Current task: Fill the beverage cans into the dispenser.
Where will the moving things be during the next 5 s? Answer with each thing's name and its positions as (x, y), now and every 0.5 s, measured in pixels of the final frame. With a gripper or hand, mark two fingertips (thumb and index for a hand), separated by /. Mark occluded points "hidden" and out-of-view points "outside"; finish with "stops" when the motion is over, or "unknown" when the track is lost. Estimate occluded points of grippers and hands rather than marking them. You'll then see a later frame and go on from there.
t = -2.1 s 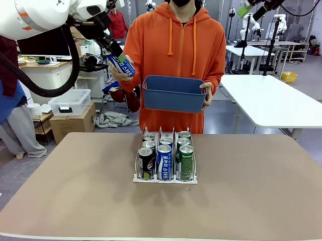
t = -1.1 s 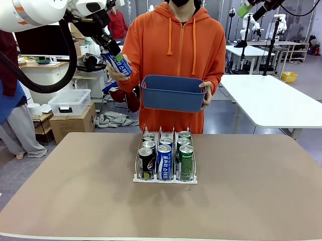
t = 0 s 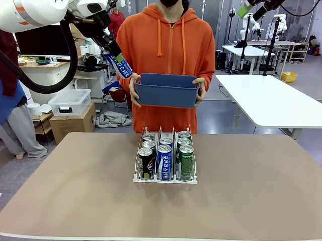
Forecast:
blue beverage can: (118, 64) (118, 64) (118, 64) (118, 65) (122, 73) (132, 86) (140, 98) (149, 109) (161, 127) (164, 147) (164, 155)
hand on the left: (140, 78)/(138, 97) (141, 83)/(140, 102) (143, 79)/(141, 97) (147, 78)/(144, 95) (149, 78)/(146, 95) (149, 78)/(146, 95) outside outside outside outside outside
hand on the right: (193, 82)/(197, 98) (191, 87)/(197, 102) (193, 82)/(198, 98) (197, 81)/(201, 97) (199, 81)/(202, 97) stops
robot's left gripper: (120, 60)/(112, 54) (120, 60)/(112, 54) (120, 60)/(112, 54) (120, 60)/(112, 54) (124, 66)/(114, 60) (142, 89)/(132, 81) (152, 101)/(142, 94) (156, 107)/(145, 99) (169, 125)/(157, 116) (172, 146)/(162, 136) (170, 158)/(161, 146)

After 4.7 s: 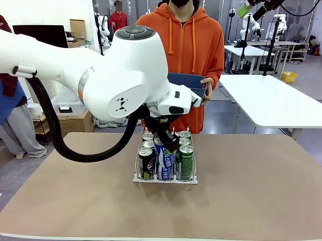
blue beverage can: (164, 152) (164, 158) (163, 160) (163, 162) (161, 157) (160, 152) (164, 153) (170, 158) (169, 157) (166, 154) (163, 152)
blue beverage can: (165, 163) (165, 163) (165, 162) (166, 162) (167, 160) (169, 158) (168, 156) (166, 155) (166, 154) stops
robot's left gripper: (171, 152)/(161, 141) (170, 157)/(161, 146) (170, 160)/(161, 148) (167, 162)/(159, 151) (168, 158)/(159, 148) (166, 151)/(157, 141) (172, 148)/(163, 139) (181, 156)/(172, 148) (178, 154)/(169, 146) (179, 151)/(169, 144) (173, 147)/(163, 141)

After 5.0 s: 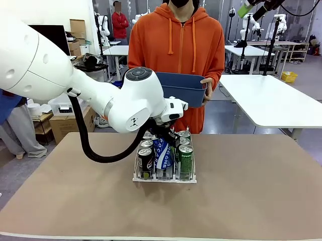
blue beverage can: (163, 152) (163, 153) (162, 154) (162, 157) (162, 160) stops
robot's left gripper: (173, 147)/(163, 141) (173, 148)/(163, 142) (173, 148)/(162, 142) (170, 151)/(160, 146) (170, 155)/(160, 150) (174, 154)/(156, 145) (173, 143)/(154, 133) (172, 141)/(154, 128) (171, 141)/(153, 129) (171, 141)/(153, 129) (167, 138)/(149, 127)

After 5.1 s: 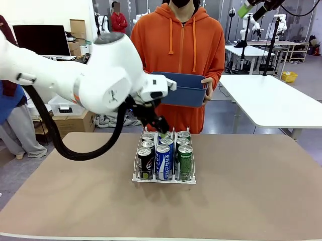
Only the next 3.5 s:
robot's left gripper: (163, 134)/(146, 123) (127, 103)/(114, 94) (111, 60)/(100, 55) (98, 24)/(93, 26) (94, 11)/(90, 13) stops

